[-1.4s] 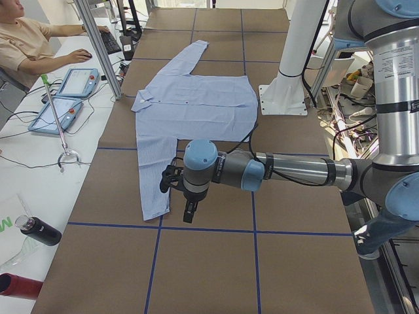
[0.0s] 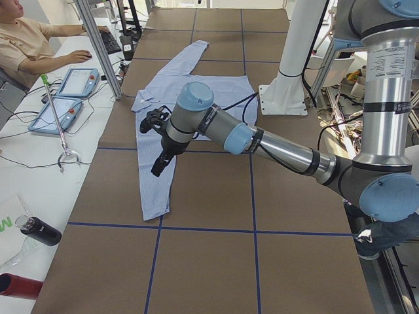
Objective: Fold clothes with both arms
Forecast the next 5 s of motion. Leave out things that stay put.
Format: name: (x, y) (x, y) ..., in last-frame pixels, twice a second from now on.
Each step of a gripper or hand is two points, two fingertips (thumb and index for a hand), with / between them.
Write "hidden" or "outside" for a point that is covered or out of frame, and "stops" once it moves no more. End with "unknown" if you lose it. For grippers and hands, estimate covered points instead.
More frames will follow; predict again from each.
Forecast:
robot's right gripper: (199, 6)/outside (198, 21)/(197, 16) (201, 36)/(202, 31) (202, 42)/(204, 38) (204, 45)/(205, 41) (204, 46)/(205, 42) (205, 46)/(205, 44) (204, 44)/(204, 44) (193, 45)/(193, 45) (180, 56)/(180, 56) (173, 79)/(174, 79)

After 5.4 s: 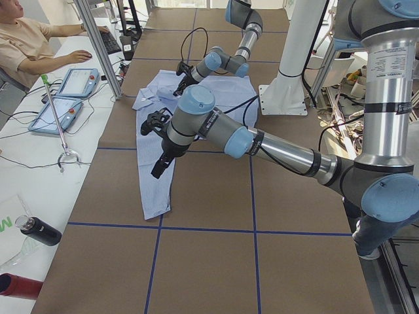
hand on the right: (102, 32)/(109, 31) (97, 35)/(102, 36) (92, 39)/(96, 40) (88, 41)/(92, 43) stops
robot's left gripper: (156, 176)/(170, 159) (156, 177)/(170, 159) (156, 177)/(170, 159) (154, 175)/(168, 158) (146, 187)/(161, 170) (149, 208)/(161, 189) (157, 213)/(163, 193) (159, 210)/(163, 191) (160, 211)/(164, 195) (162, 214)/(165, 200) (164, 207)/(164, 206)
robot's right gripper: (174, 96)/(174, 96) (175, 102)/(175, 102) (174, 108)/(175, 100) (170, 102)/(174, 92) (167, 71)/(169, 62) (177, 37)/(174, 30) (186, 24)/(183, 18) stops

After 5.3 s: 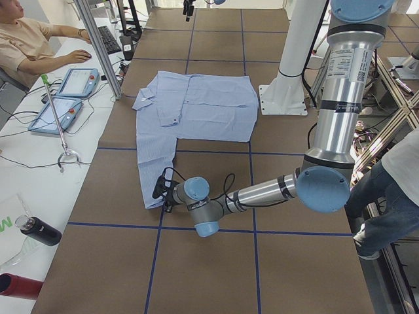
light blue striped shirt: (185, 117) (186, 114) (188, 112) (189, 109) (191, 108) stops
hand on the right: (87, 41)/(91, 43) (59, 28)/(59, 28) (32, 15)/(27, 12) (28, 13)/(22, 5) (46, 25)/(43, 20) (69, 41)/(72, 41) (74, 45)/(78, 46) (76, 46)/(80, 47) stops
robot's left gripper: (164, 200)/(164, 200) (160, 174)/(160, 174) (155, 135)/(155, 135) (169, 98)/(169, 97) (173, 82)/(173, 82) (179, 76)/(179, 76) (190, 77)/(190, 77) (195, 77)/(196, 71) (198, 82)/(201, 69) (204, 87)/(209, 74) (214, 114)/(219, 99)
robot's right gripper: (187, 23)/(184, 17) (187, 23)/(184, 17) (187, 23)/(184, 17) (187, 23)/(184, 17) (187, 23)/(184, 17) (187, 23)/(184, 17) (187, 23)/(184, 17) (187, 23)/(184, 17) (187, 26)/(186, 20) (203, 47)/(203, 41) (226, 64)/(227, 58)

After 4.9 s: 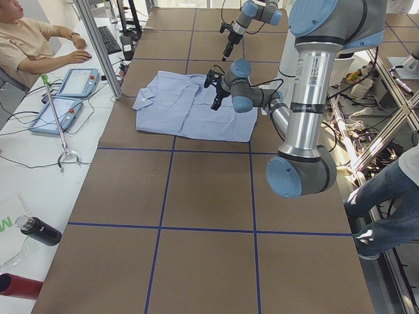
robot's left gripper: (212, 108)/(217, 94) (225, 132)/(228, 117) (234, 142)/(235, 127) (239, 142)/(240, 133) (241, 142)/(242, 135) (244, 142)/(244, 135) (244, 143)/(245, 136) (245, 143)/(245, 136) (245, 142)/(245, 138) (245, 141)/(245, 139) (244, 138)/(244, 138)
robot's right gripper: (222, 62)/(223, 56) (231, 65)/(232, 59) (231, 65)/(232, 59) (231, 65)/(232, 59) (231, 65)/(232, 59) (231, 66)/(232, 59) (231, 66)/(232, 59) (231, 66)/(232, 59) (231, 66)/(232, 59) (231, 66)/(232, 60) (236, 70)/(237, 64)

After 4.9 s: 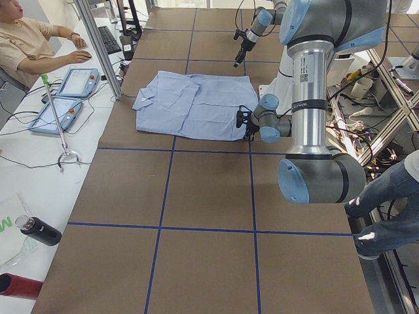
light blue striped shirt: (193, 106) (193, 106) (193, 106) (193, 106) (194, 104) (194, 101) (200, 96) (209, 99) (206, 103) (203, 104) (200, 105)
robot's left gripper: (244, 138)/(244, 138) (244, 138)/(244, 137) (244, 138)/(244, 137) (244, 138)/(244, 137) (244, 136)/(244, 136) (246, 126)/(246, 125) (258, 94)/(258, 93) (259, 83)/(259, 83) (226, 97)/(226, 97) (208, 101)/(208, 101) (188, 109)/(188, 109)
robot's right gripper: (235, 68)/(236, 62) (241, 77)/(242, 71) (244, 79)/(245, 76) (246, 79)/(246, 77) (246, 80)/(246, 79) (242, 72)/(242, 72) (247, 48)/(247, 48) (248, 42)/(248, 42) (229, 50)/(229, 50) (205, 52)/(205, 52) (190, 59)/(190, 59)

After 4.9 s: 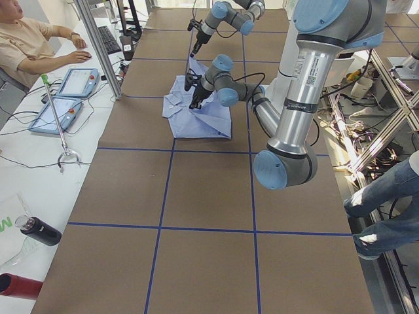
robot's left gripper: (191, 108)/(191, 108) (189, 110)/(189, 109) (181, 119)/(181, 118) (177, 129)/(177, 128) (176, 131)/(176, 131) (176, 131)/(176, 130) (176, 131)/(176, 131) (176, 132)/(177, 129) (176, 131)/(183, 120) (194, 134)/(200, 120) (214, 138)/(217, 124)
robot's right gripper: (191, 58)/(191, 58) (189, 65)/(189, 64) (185, 70)/(185, 70) (183, 69)/(183, 69) (182, 69)/(182, 69) (181, 71)/(181, 71) (181, 71)/(181, 71) (181, 72)/(181, 69) (180, 69)/(180, 61) (183, 64)/(182, 56) (183, 63)/(182, 55)

